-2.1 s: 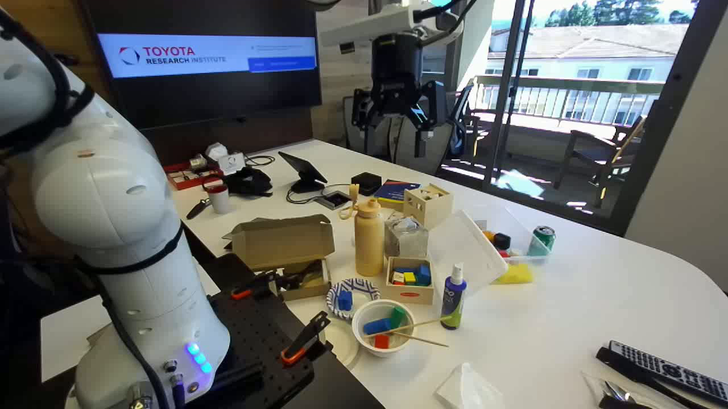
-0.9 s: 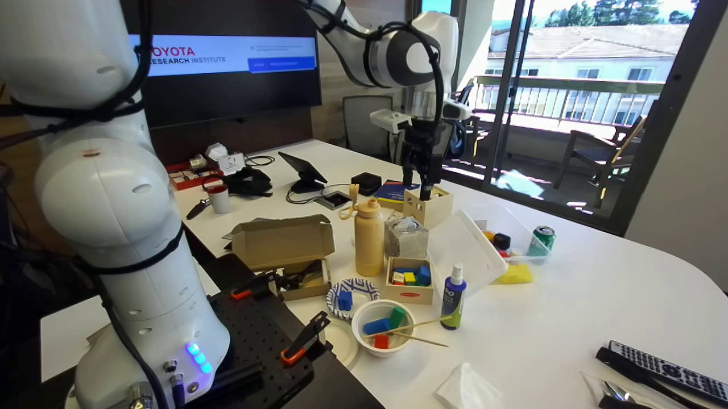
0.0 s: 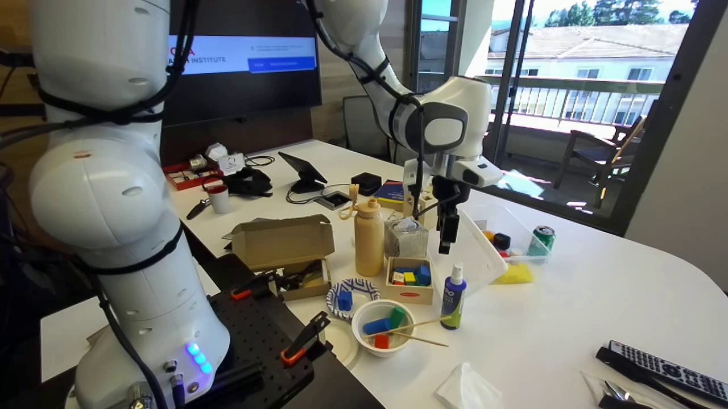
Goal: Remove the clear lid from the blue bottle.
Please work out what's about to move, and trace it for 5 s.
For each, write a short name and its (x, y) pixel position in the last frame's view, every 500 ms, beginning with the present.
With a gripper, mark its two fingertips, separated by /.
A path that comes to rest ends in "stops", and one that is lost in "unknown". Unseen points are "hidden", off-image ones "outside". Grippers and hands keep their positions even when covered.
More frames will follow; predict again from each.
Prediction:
blue spray bottle: (453, 300) (453, 300) (453, 300) (453, 300) (452, 299) (449, 294) (451, 287) (455, 283) (452, 291) (458, 295) (469, 291)
clear bottle cap: (457, 272) (457, 272) (457, 272) (457, 272) (458, 271) (457, 268) (459, 260) (463, 256) (459, 262) (465, 265) (475, 259)
gripper: (445, 252)/(441, 231) (447, 268)/(446, 245) (454, 273)/(452, 251) (459, 275)/(457, 256) (459, 274)/(458, 267) (457, 274)/(458, 268) (461, 264)/(461, 258) (464, 257)/(465, 251) (458, 264)/(459, 260) (465, 267)/(466, 262) (476, 263)/(477, 257)

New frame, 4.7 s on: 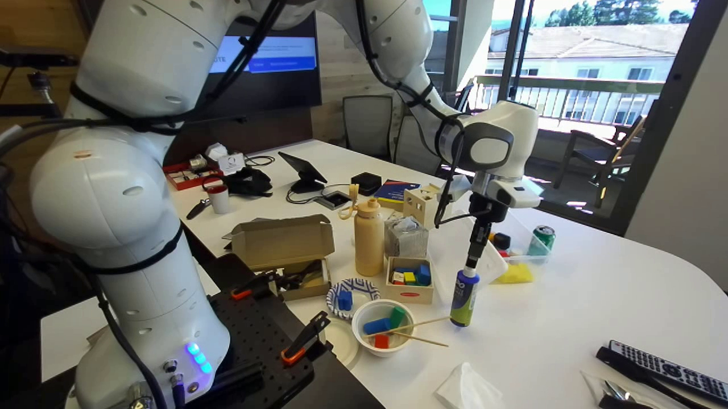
blue spray bottle: (464, 295) (473, 287) (474, 285) (469, 297) (476, 281) (477, 248) (464, 212) (454, 239) (453, 278) (460, 287) (438, 298)
clear bottle cap: (471, 264) (479, 255) (478, 252) (473, 265) (479, 250) (480, 214) (472, 171) (462, 199) (462, 243) (466, 255) (476, 256)
gripper: (471, 266)/(473, 261) (480, 257)/(481, 252) (479, 255)/(481, 249) (473, 268)/(474, 263) (480, 263)/(481, 258) (483, 218)/(485, 213) (472, 168)/(473, 165) (463, 197)/(465, 194) (460, 252)/(462, 247) (473, 256)/(475, 251) (473, 257)/(475, 252)

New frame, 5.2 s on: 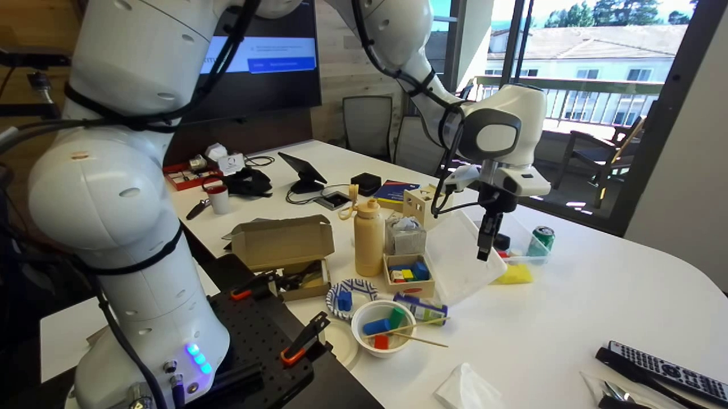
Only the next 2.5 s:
clear bottle cap: (482, 256) (485, 256) (484, 275) (481, 304) (481, 320) (480, 323)
gripper: (484, 258)/(486, 253) (486, 257)/(487, 252) (488, 275)/(490, 270) (478, 316)/(481, 310) (480, 328)/(484, 320) (479, 326)/(488, 307)

